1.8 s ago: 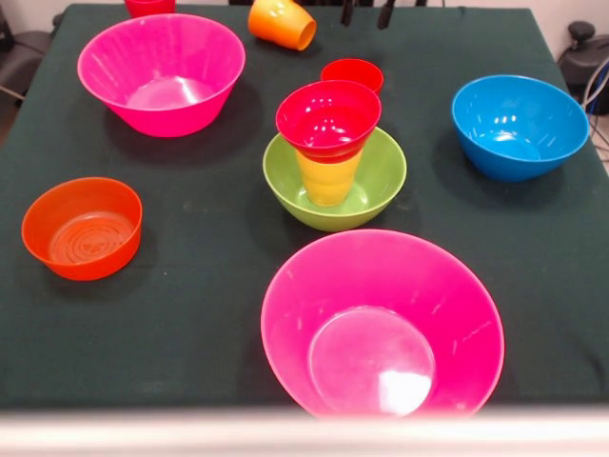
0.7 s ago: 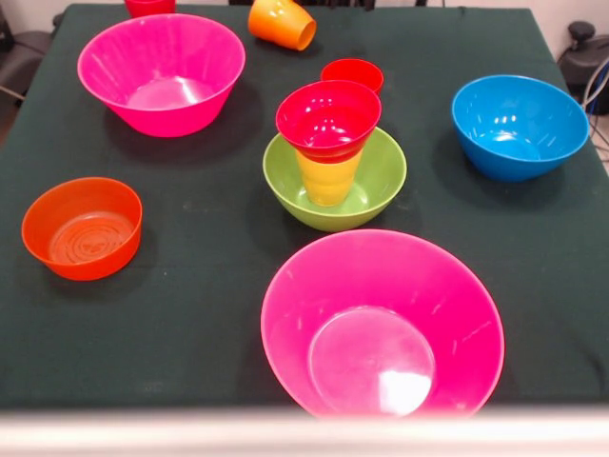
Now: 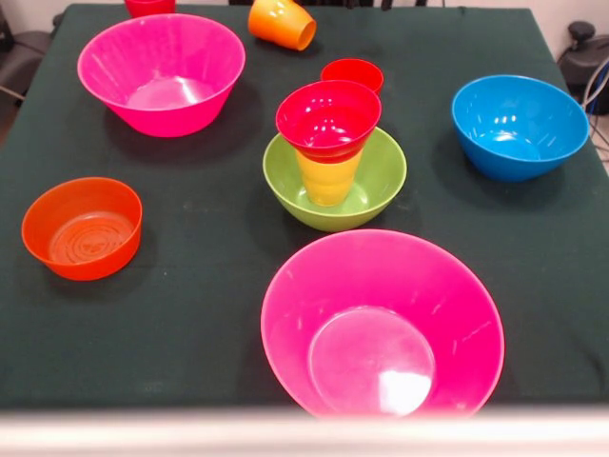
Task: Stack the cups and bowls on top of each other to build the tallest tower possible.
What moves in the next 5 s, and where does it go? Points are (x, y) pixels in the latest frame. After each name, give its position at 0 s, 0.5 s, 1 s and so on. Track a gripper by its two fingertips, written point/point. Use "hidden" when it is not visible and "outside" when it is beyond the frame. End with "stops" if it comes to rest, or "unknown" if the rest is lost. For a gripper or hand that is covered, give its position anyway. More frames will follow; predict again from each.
gripper: (384, 9)/(357, 8) (387, 15)/(360, 14) (385, 30)/(358, 28) (385, 46)/(357, 44) (387, 55)/(358, 53) (391, 59)/(362, 57) (394, 62)/(365, 60) (394, 66)/(365, 64) (398, 62)/(368, 59) (402, 38)/(371, 34) (413, 36)/(381, 32)

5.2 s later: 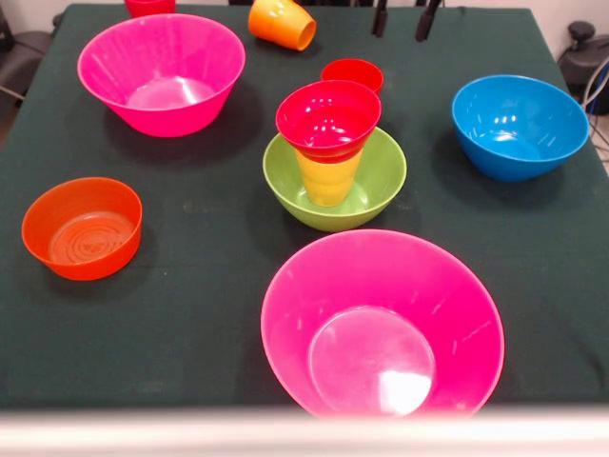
gripper: (419, 41)/(387, 37) (431, 51)/(398, 48) (431, 57)/(396, 54) (433, 66)/(398, 62) (427, 68)/(392, 64) (377, 66)/(342, 61) (350, 63)/(316, 58) (371, 64)/(337, 61) (388, 64)/(355, 61) (389, 65)/(356, 62) (389, 79)/(357, 77)

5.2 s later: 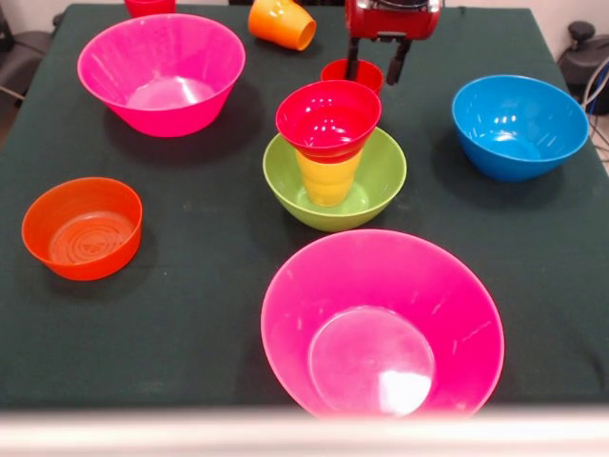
red plastic cup: (350, 92) (350, 90) (335, 85) (325, 82) (323, 79) (322, 65) (324, 43) (332, 20) (339, 2) (334, 0) (336, 16)
gripper: (389, 82)/(358, 81) (391, 93)/(361, 92) (381, 95)/(356, 95) (348, 92)/(348, 92) (349, 90)/(349, 90) (347, 74)/(347, 74) (349, 52)/(349, 52) (358, 28)/(358, 28) outside outside (368, 14)/(368, 14)

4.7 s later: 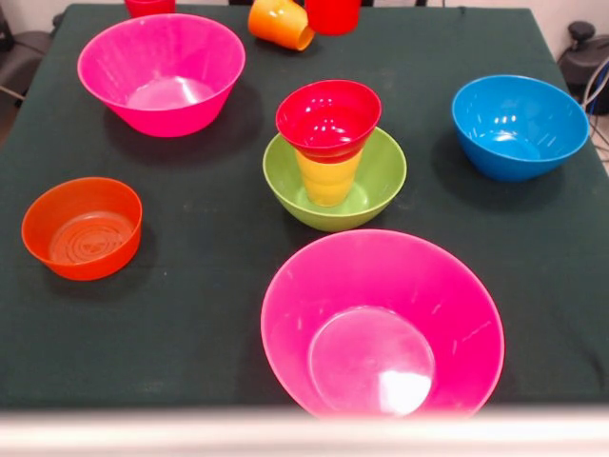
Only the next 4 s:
red plastic cup: (332, 1) (338, 26) (347, 43) (353, 49) (338, 51) (328, 52) (328, 55) (318, 66) (308, 74)
gripper: outside (373, 33)/(373, 33) (385, 53)/(385, 53) (390, 61)/(390, 61) (371, 62)/(371, 62) (366, 64)/(366, 64) (365, 66)/(365, 66) (357, 76)/(357, 76) (347, 91)/(347, 91)

